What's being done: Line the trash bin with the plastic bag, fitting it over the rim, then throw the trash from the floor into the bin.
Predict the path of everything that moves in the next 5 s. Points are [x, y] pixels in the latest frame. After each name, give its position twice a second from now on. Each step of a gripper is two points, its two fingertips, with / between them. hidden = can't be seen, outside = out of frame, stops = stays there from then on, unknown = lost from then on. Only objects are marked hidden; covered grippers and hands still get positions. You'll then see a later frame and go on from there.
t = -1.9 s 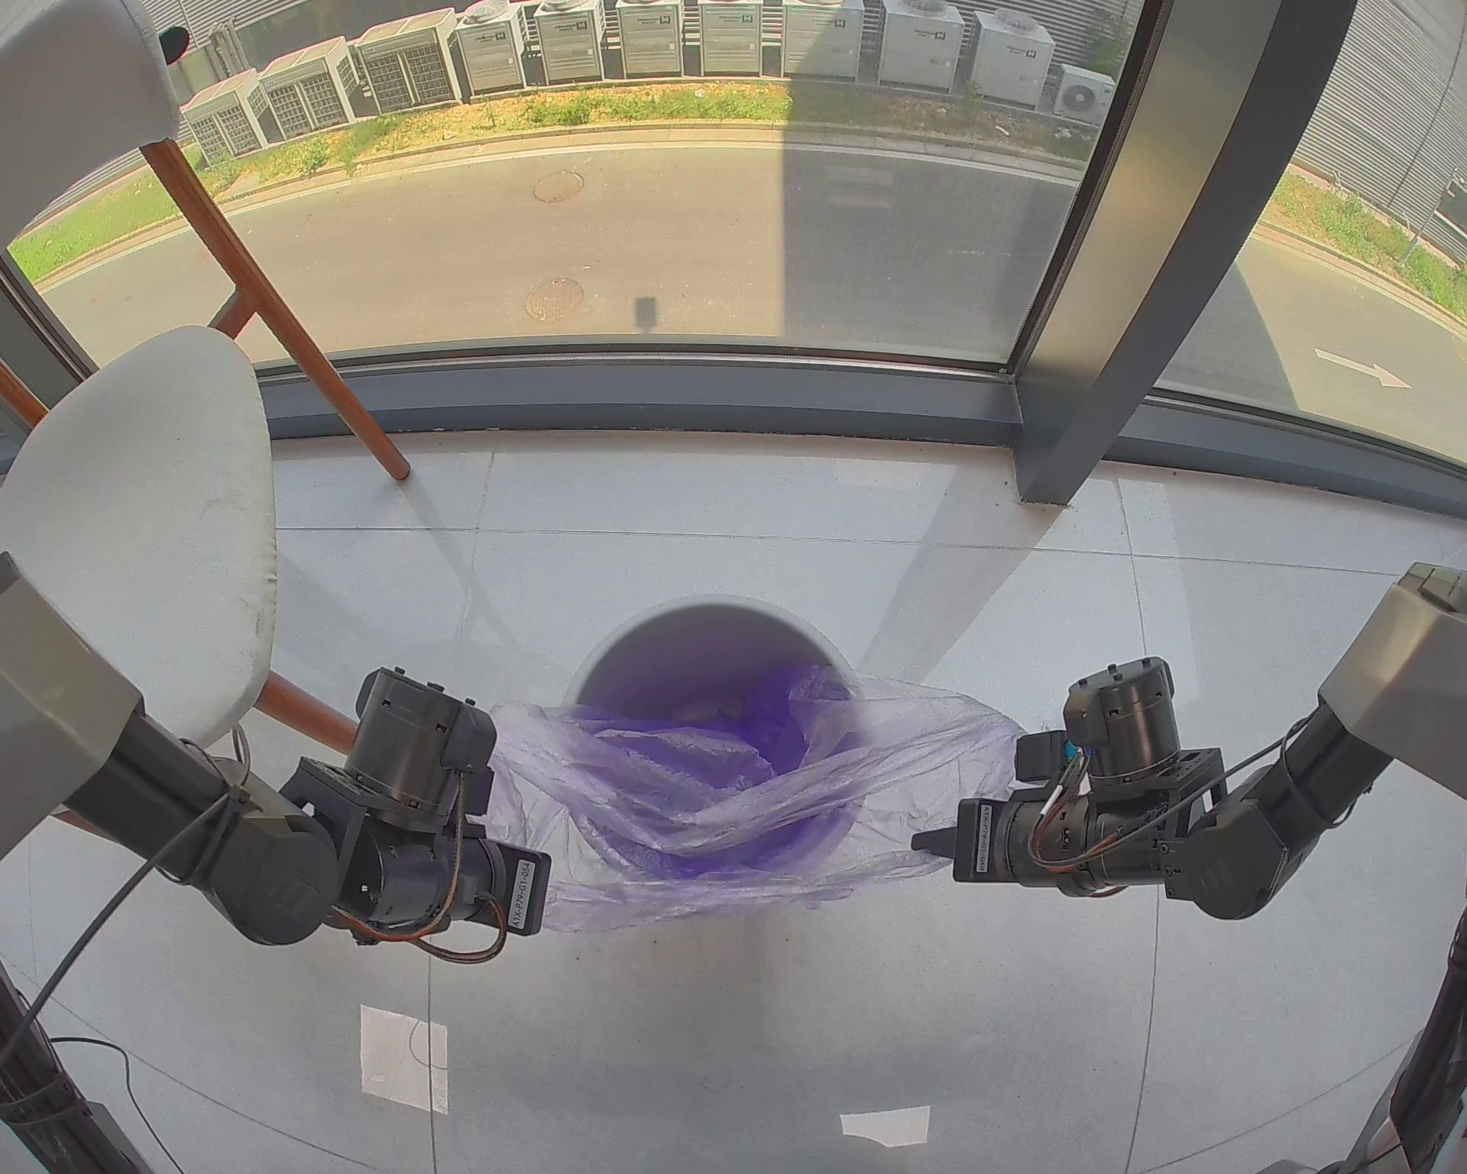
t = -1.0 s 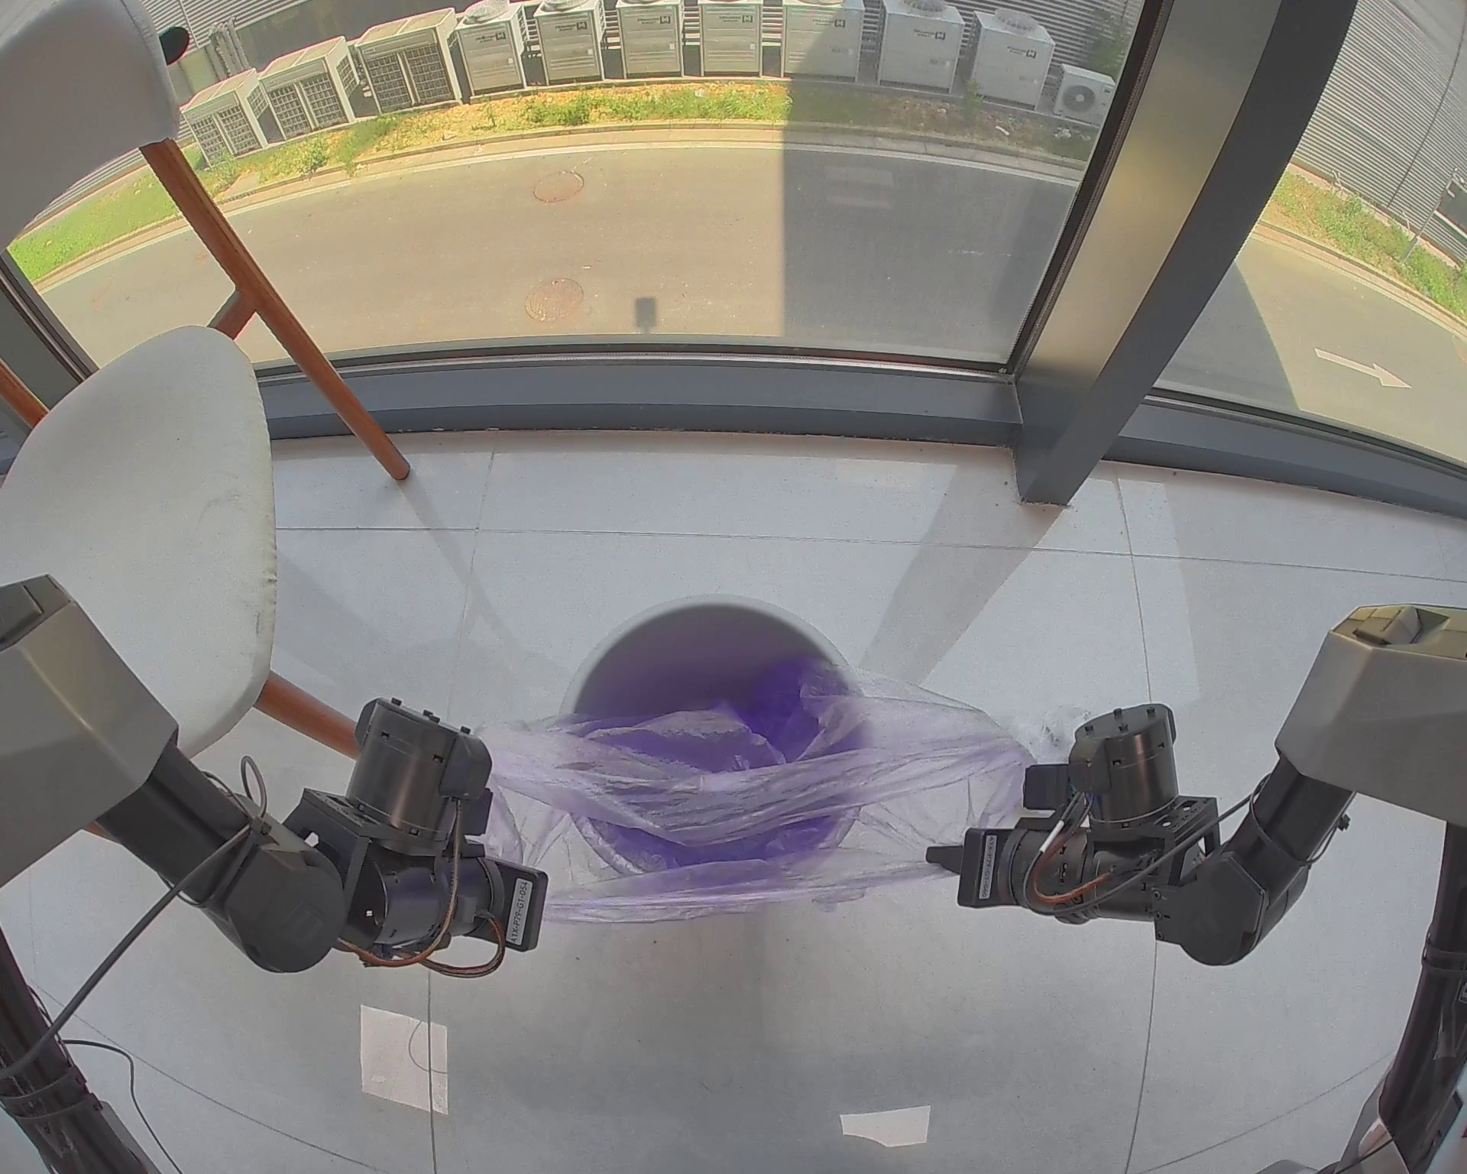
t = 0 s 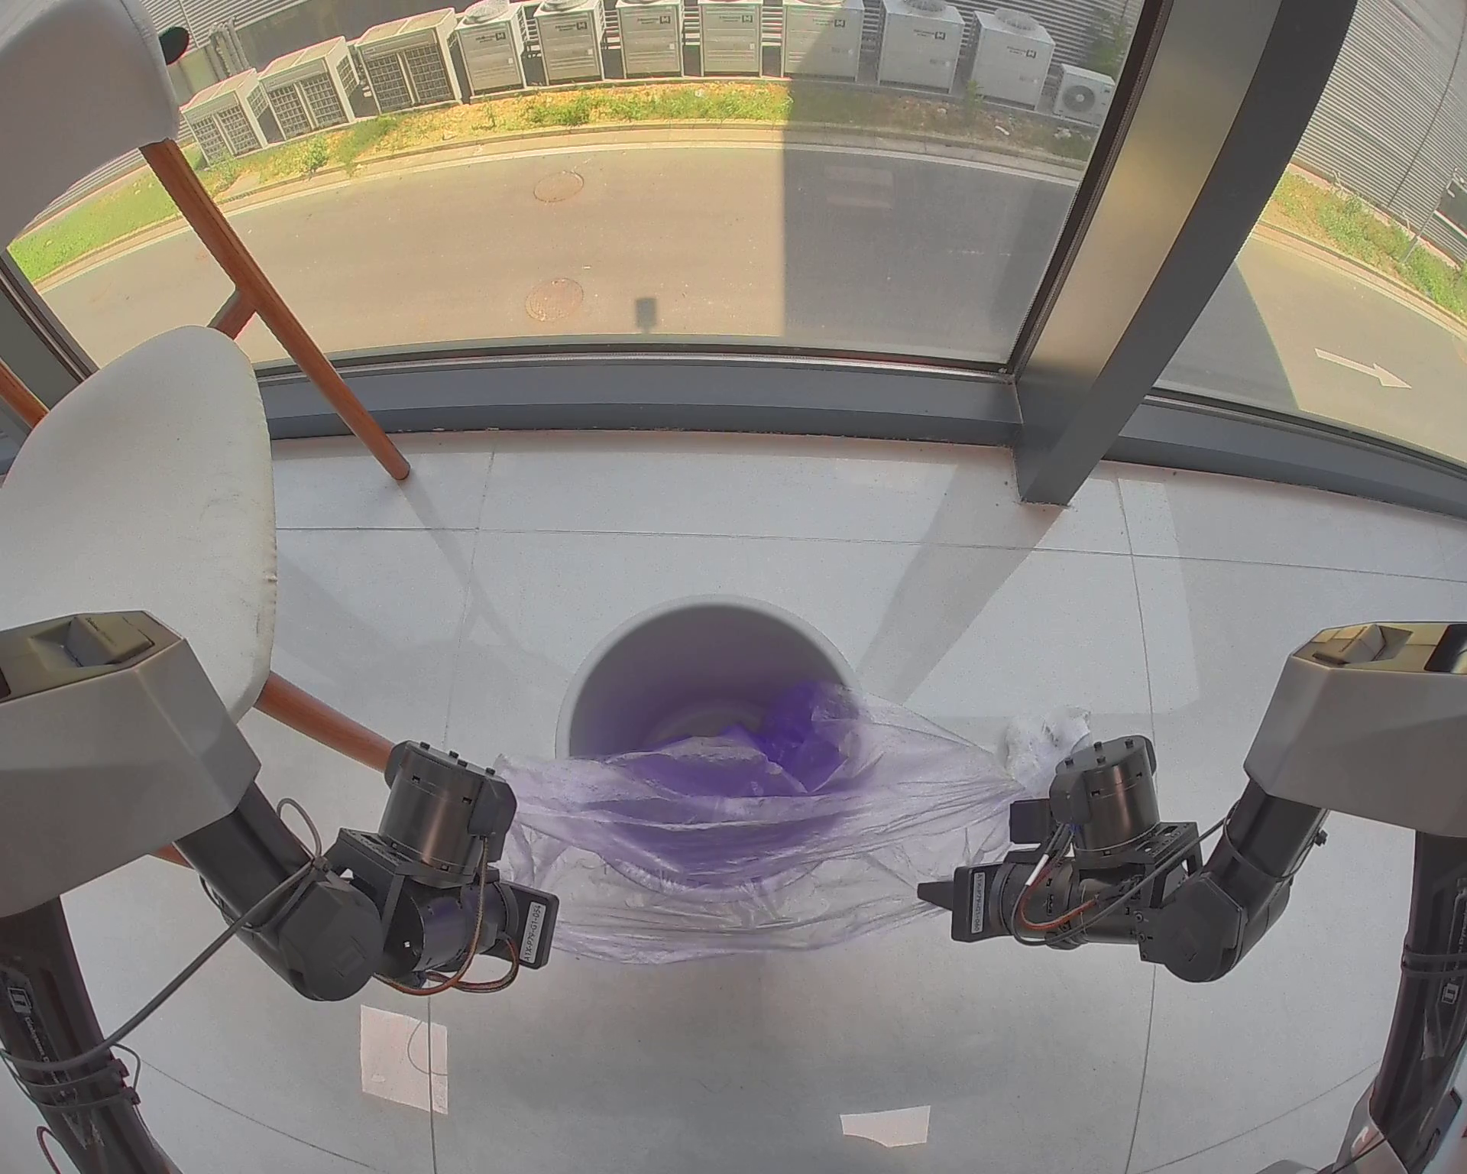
purple plastic bag: [743, 832] [741, 834] [740, 835] [740, 835] [740, 835] [740, 835] [740, 832] [727, 814] [724, 764] [722, 734] [711, 734]
robot's left gripper: [512, 900]/[527, 905] [444, 896]/[560, 937] [443, 919]/[564, 963] [517, 967]/[639, 911] [627, 937]/[744, 859] [598, 888]/[700, 803] [639, 845]/[694, 796] [592, 756]/[596, 751] [592, 635]/[596, 630] [599, 599]/[603, 594] [585, 599]/[589, 594]
robot's right gripper: [925, 888]/[937, 887] [901, 910]/[990, 897] [879, 904]/[963, 909] [841, 879]/[926, 889] [841, 817]/[923, 848] [829, 782]/[911, 819] [869, 792]/[873, 794] [874, 717]/[878, 720] [864, 637]/[867, 639] [841, 563]/[844, 565] [813, 527]/[876, 573]

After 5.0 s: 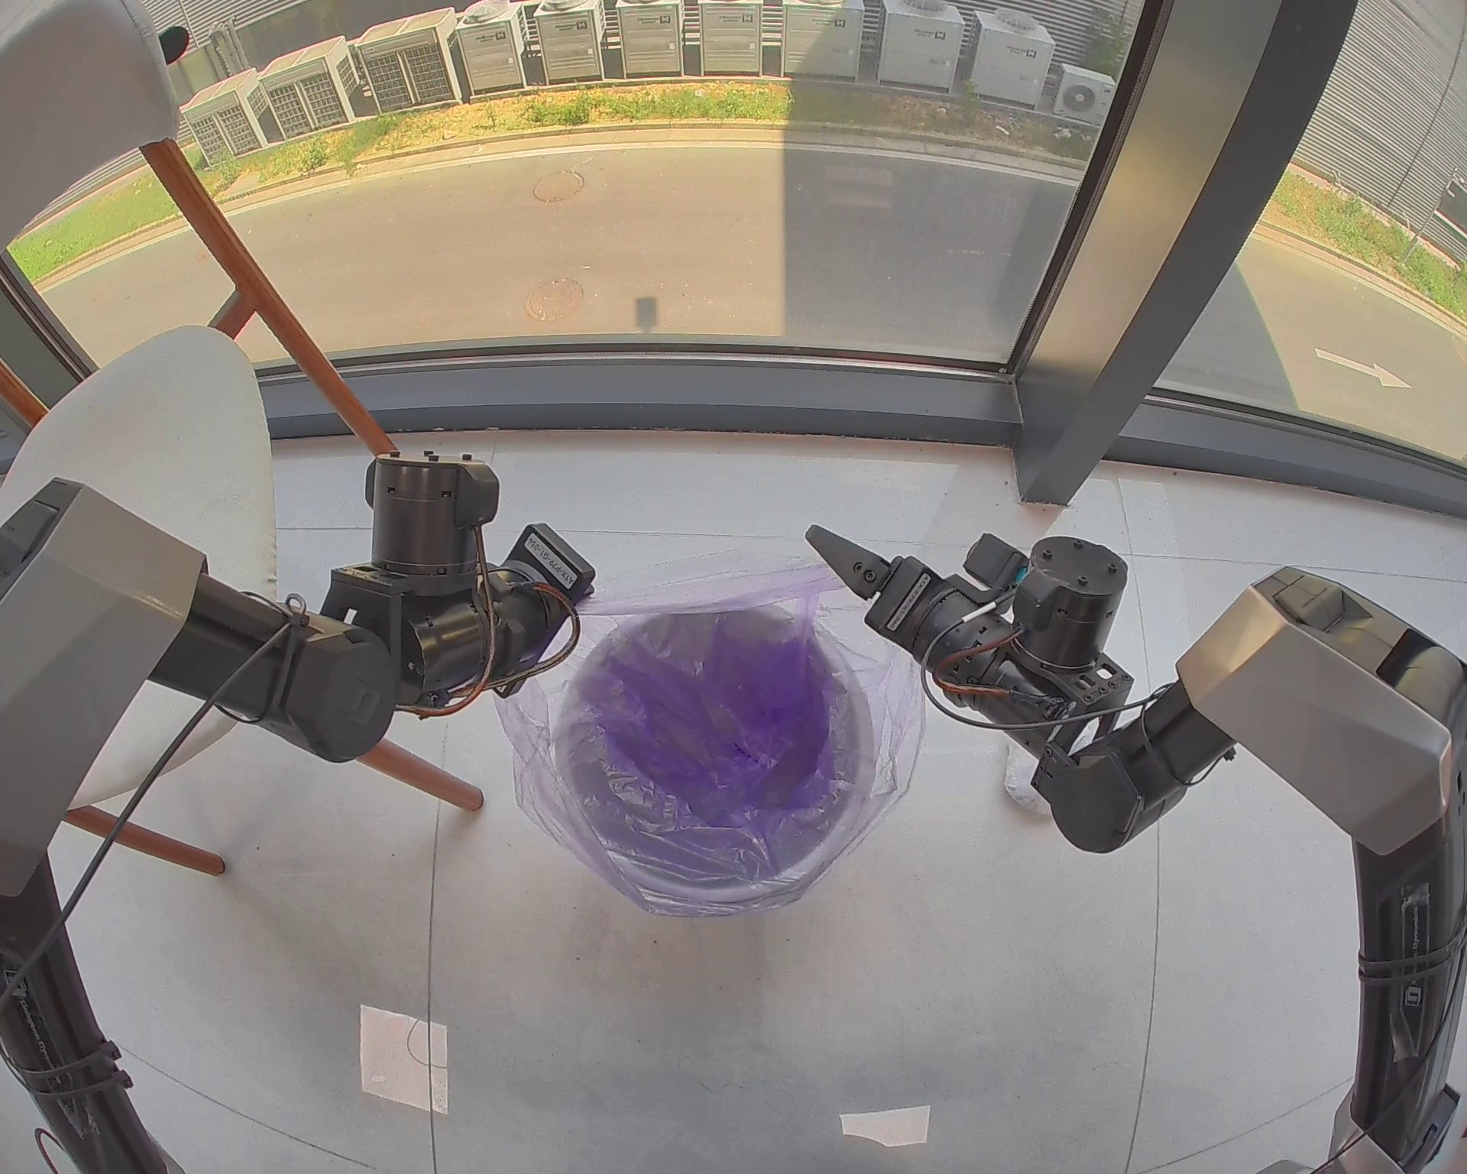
robot's left gripper: [585, 599]/[589, 594] [569, 579]/[572, 574] [551, 622]/[600, 546] [534, 605]/[598, 506] [537, 716]/[631, 636] [541, 813]/[660, 783] [469, 851]/[580, 838] [449, 860]/[553, 843] [466, 854]/[570, 828] [509, 846]/[514, 845] [521, 830]/[526, 829]
robot's right gripper: [813, 527]/[876, 573] [857, 597]/[923, 640] [893, 691]/[957, 716] [902, 714]/[967, 736] [902, 741]/[971, 761] [894, 760]/[965, 780] [895, 759]/[967, 779] [884, 767]/[959, 787] [877, 774]/[953, 792] [867, 785]/[945, 800] [870, 795]/[949, 810]

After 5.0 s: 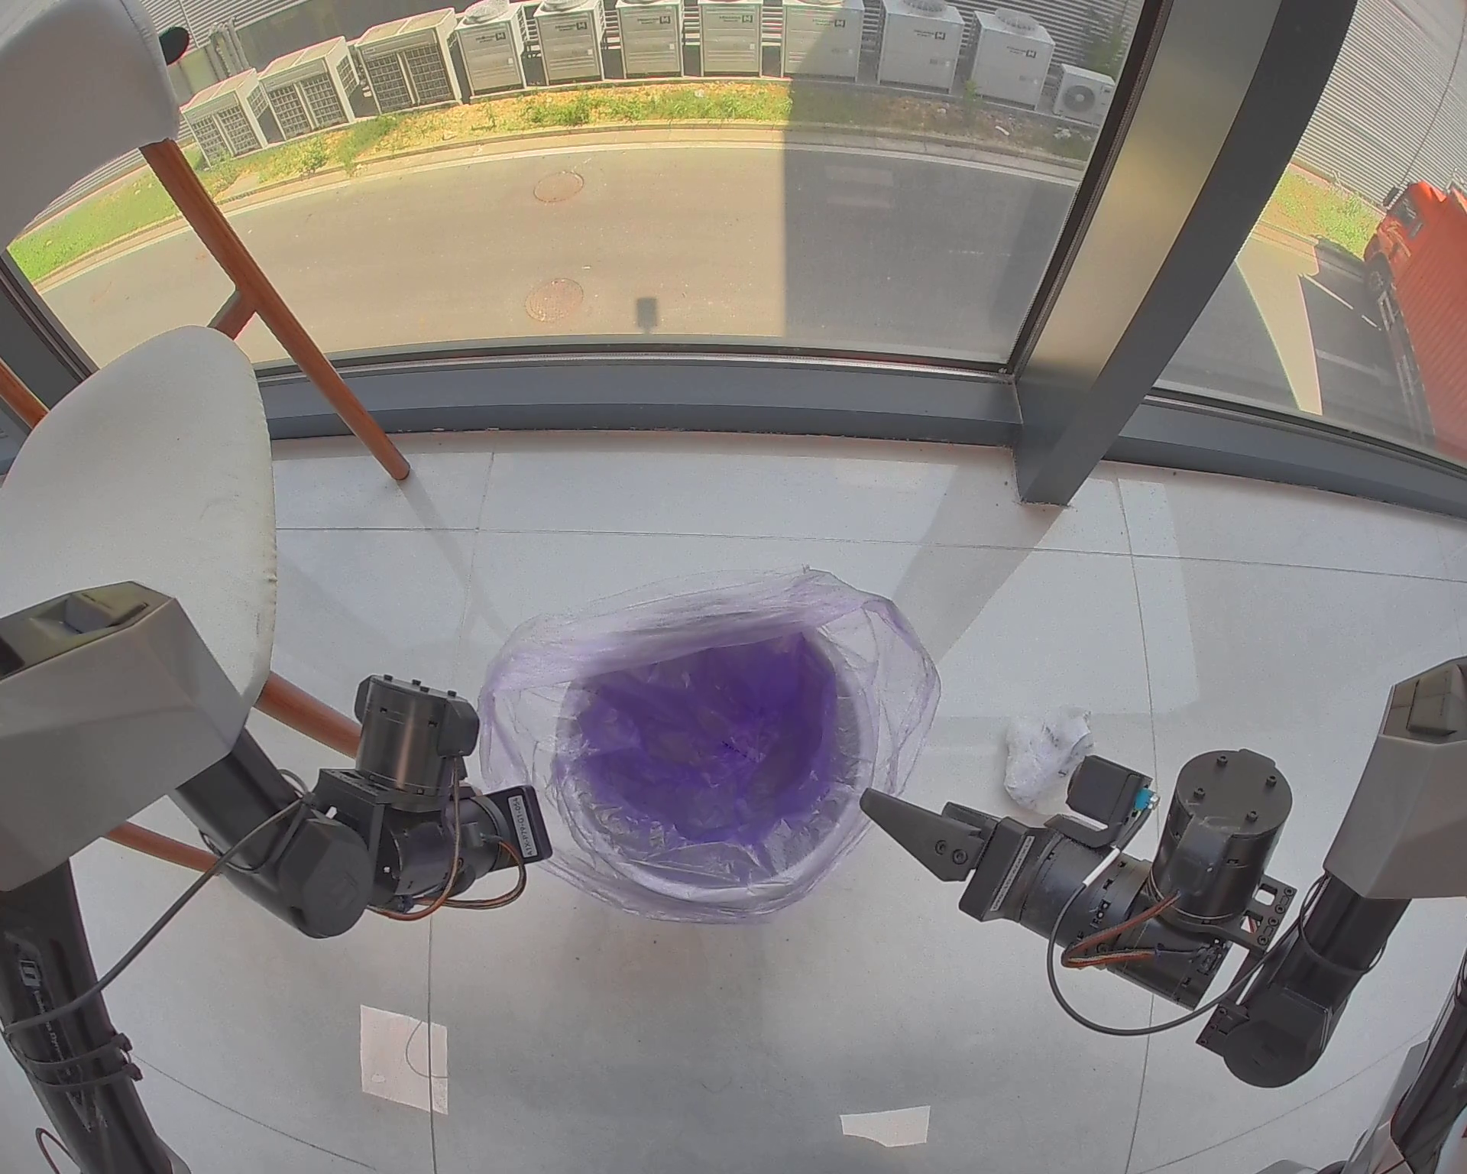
robot's left gripper: [521, 830]/[526, 829] [556, 826]/[561, 825] [512, 853]/[587, 836] [452, 848]/[559, 825] [492, 785]/[613, 766] [553, 671]/[681, 724] [619, 621]/[714, 721] [618, 567]/[679, 680] [641, 621]/[656, 649] [638, 582]/[641, 587] [623, 567]/[627, 571]

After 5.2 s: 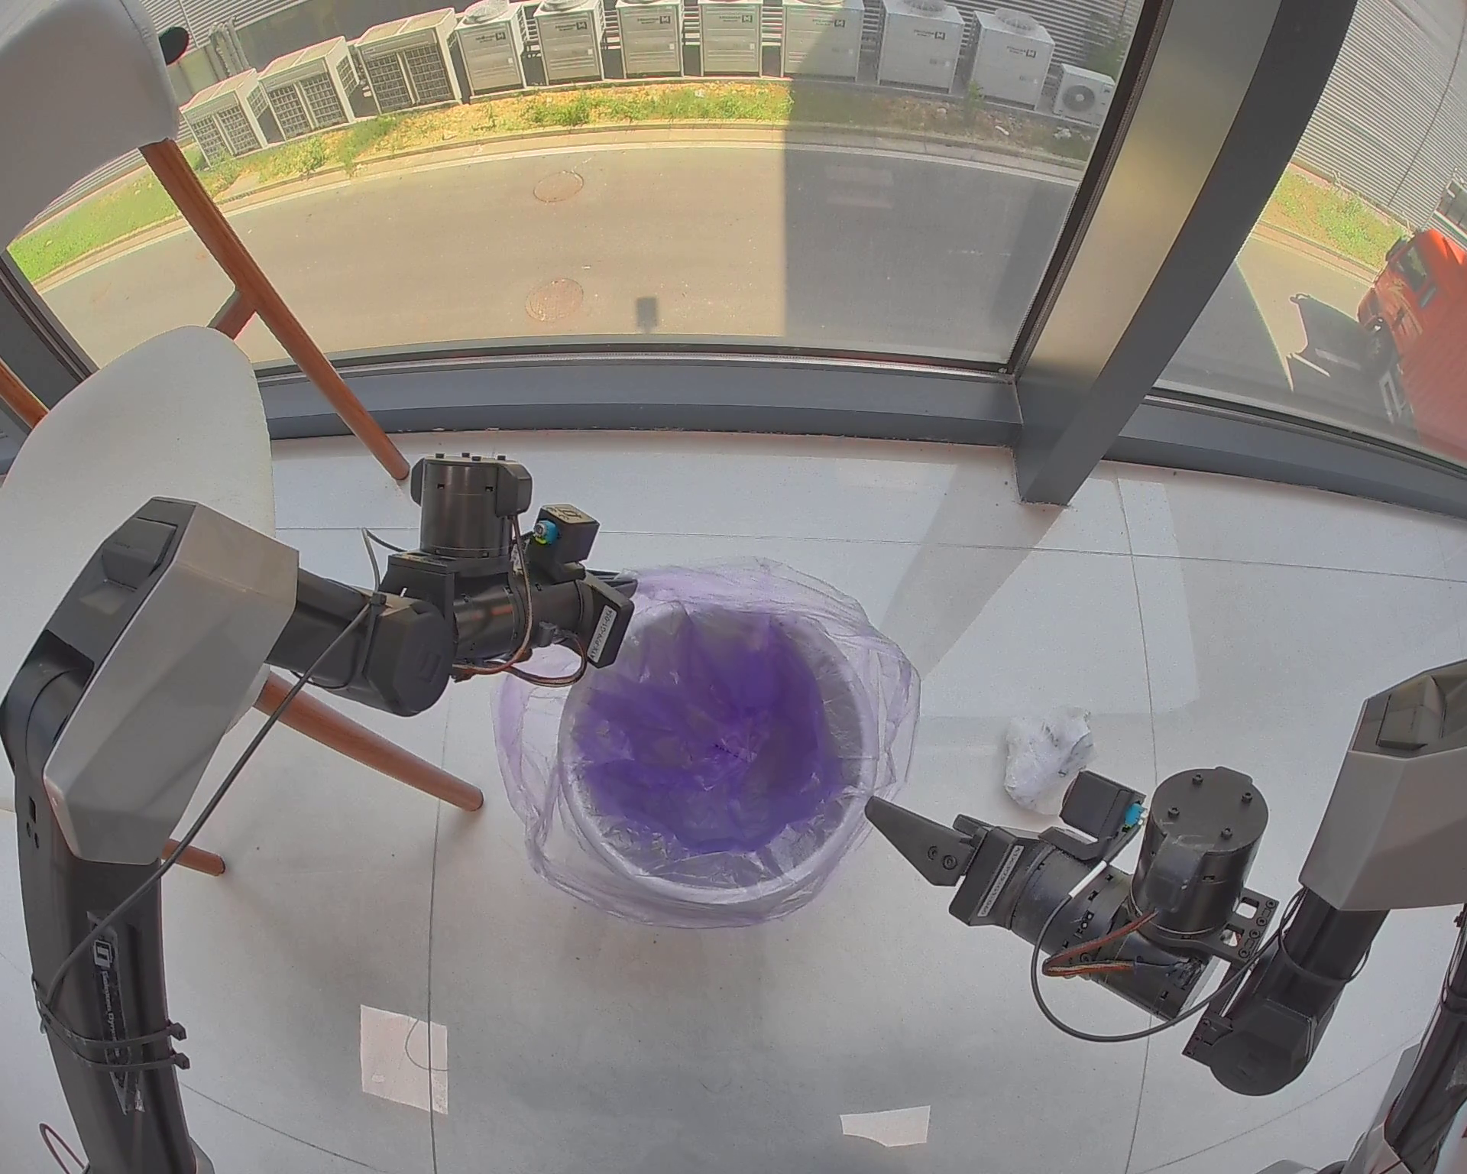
robot's left gripper: [625, 583]/[630, 586] [629, 539]/[634, 538] [640, 581]/[645, 580] [637, 588]/[641, 585] [596, 596]/[681, 562] [589, 507]/[677, 456] [610, 575]/[709, 536] [602, 577]/[701, 544] [587, 570]/[683, 536] [588, 614]/[675, 579] [583, 645]/[662, 601]
robot's right gripper: [876, 802]/[960, 822] [877, 801]/[961, 821] [879, 800]/[962, 821] [877, 798]/[961, 819] [880, 790]/[962, 812] [923, 659]/[992, 670] [859, 658]/[928, 642] [841, 622]/[879, 614] [872, 612]/[875, 612] [887, 623]/[889, 623] [884, 663]/[887, 664]

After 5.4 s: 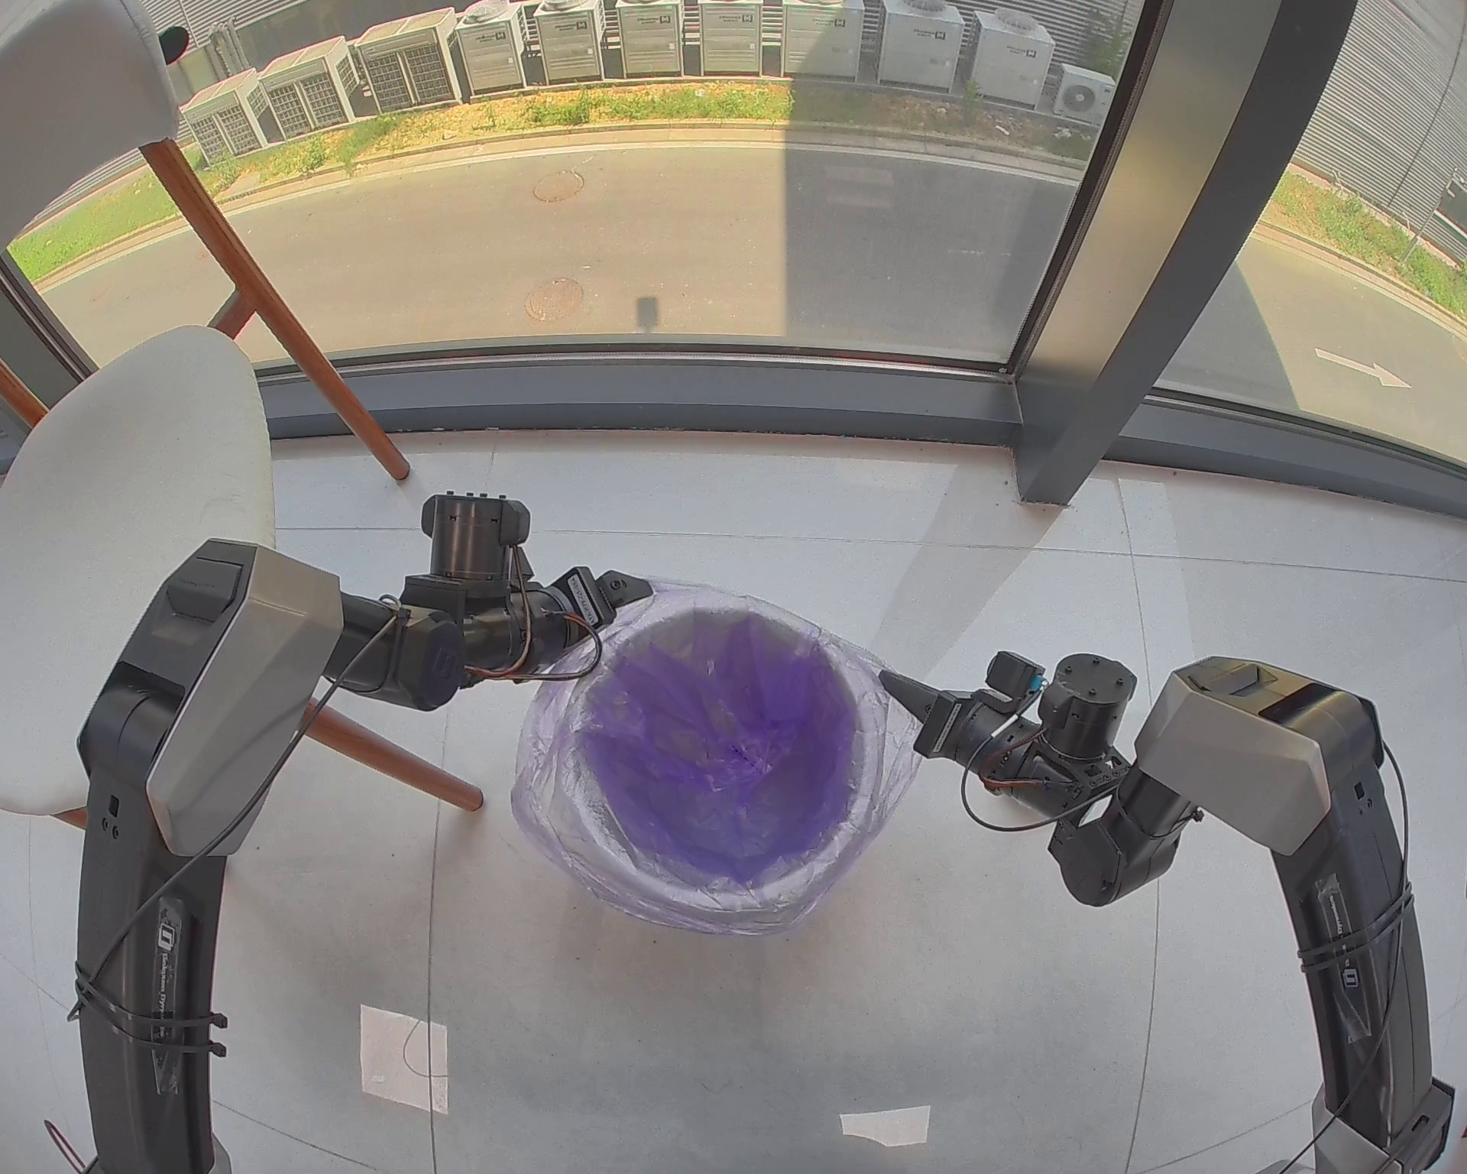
robot's left gripper: [571, 647]/[645, 595] [553, 612]/[632, 552] [527, 687]/[615, 636] [483, 760]/[578, 716] [470, 745]/[556, 694] [468, 803]/[546, 747] [511, 813]/[515, 810] [531, 804]/[534, 801] [536, 816]/[540, 813] [531, 827]/[535, 824] [550, 845]/[555, 843]
robot's right gripper: [882, 673]/[885, 673] [881, 672]/[884, 672] [880, 686]/[883, 686] [880, 687]/[883, 687] [878, 688]/[881, 688] [874, 687]/[877, 687] [878, 686]/[881, 687] [881, 706]/[884, 707] [886, 725]/[888, 725] [896, 735]/[899, 735] [899, 739]/[905, 739]

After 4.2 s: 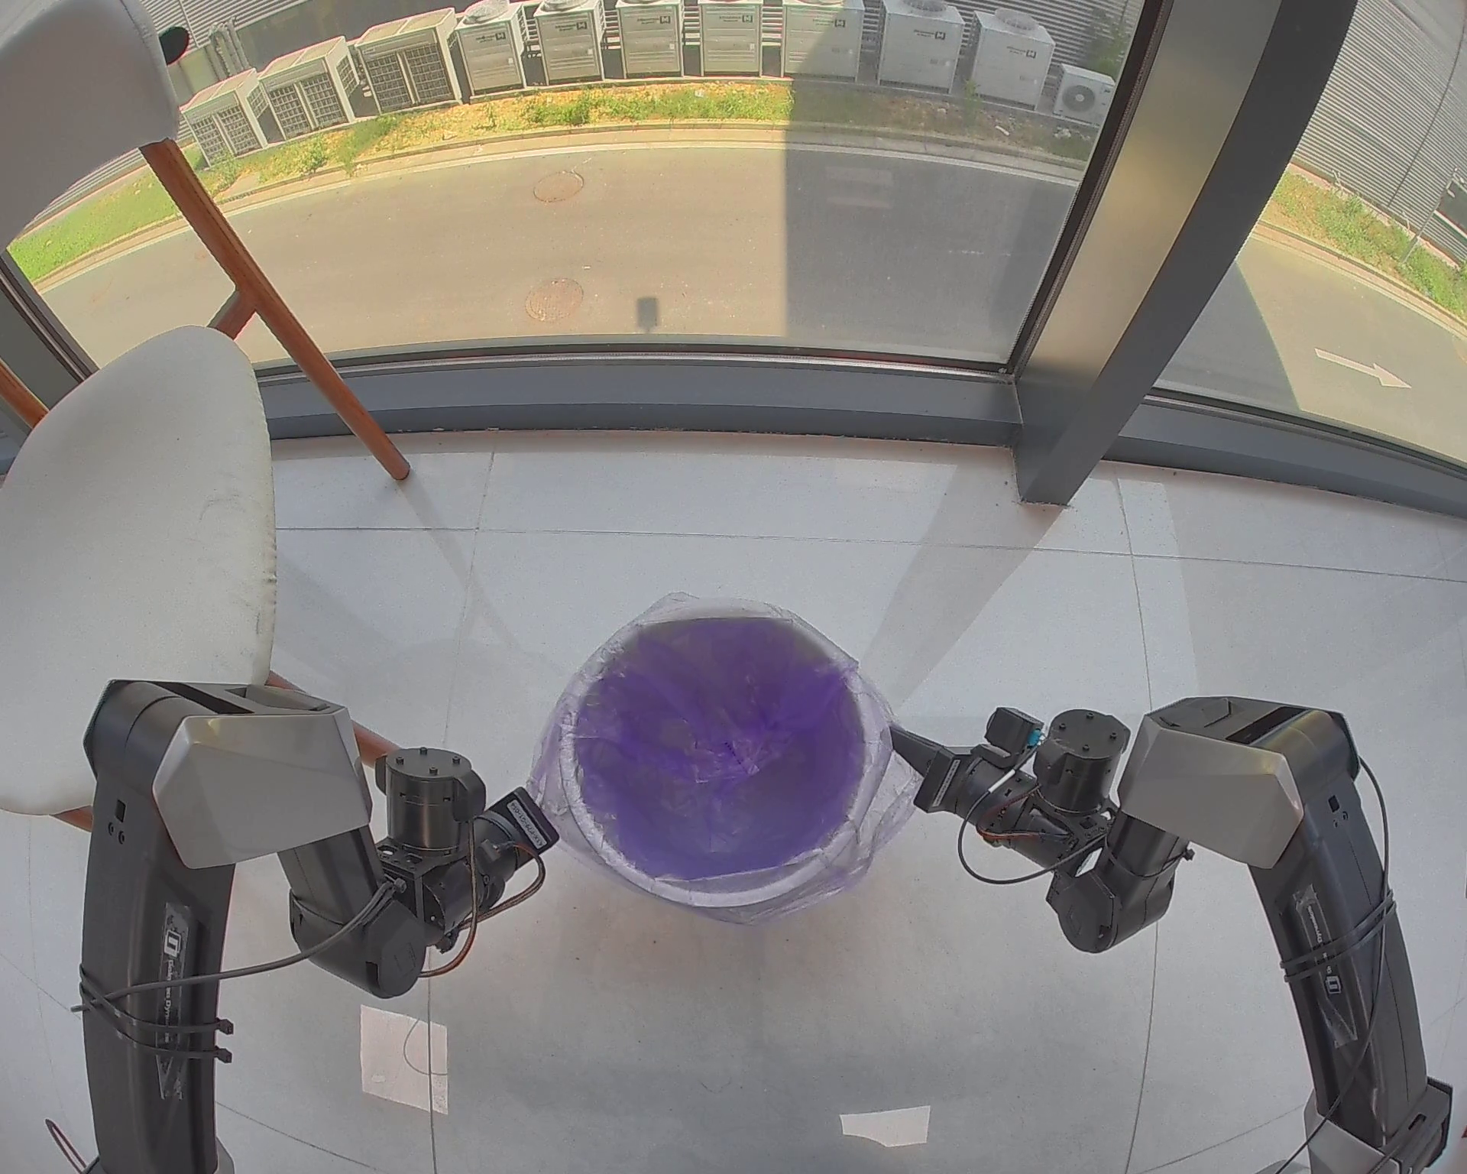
crumpled white paper: hidden hidden [1048, 759] [1048, 759] [1048, 759] [1048, 759] [1048, 759] [1048, 760] [1060, 746] [1082, 720] [1061, 650]
robot's left gripper: [532, 817]/[536, 815] [538, 836]/[542, 834] [528, 857]/[576, 837] [468, 881]/[555, 844] [408, 885]/[494, 844] [359, 826]/[445, 783] [219, 711]/[297, 671] [159, 707]/[239, 673] [105, 697]/[184, 667] [91, 691]/[169, 659] [82, 715]/[163, 689]
robot's right gripper: [887, 728]/[890, 728] [899, 736]/[902, 736] [879, 736]/[927, 736] [902, 741]/[967, 743] [977, 679]/[1042, 691] [1067, 646]/[1134, 658] [1086, 667]/[1149, 664] [1036, 732]/[1097, 725] [1055, 753]/[1063, 752] [1086, 716]/[1094, 715] [1094, 602]/[1104, 599]

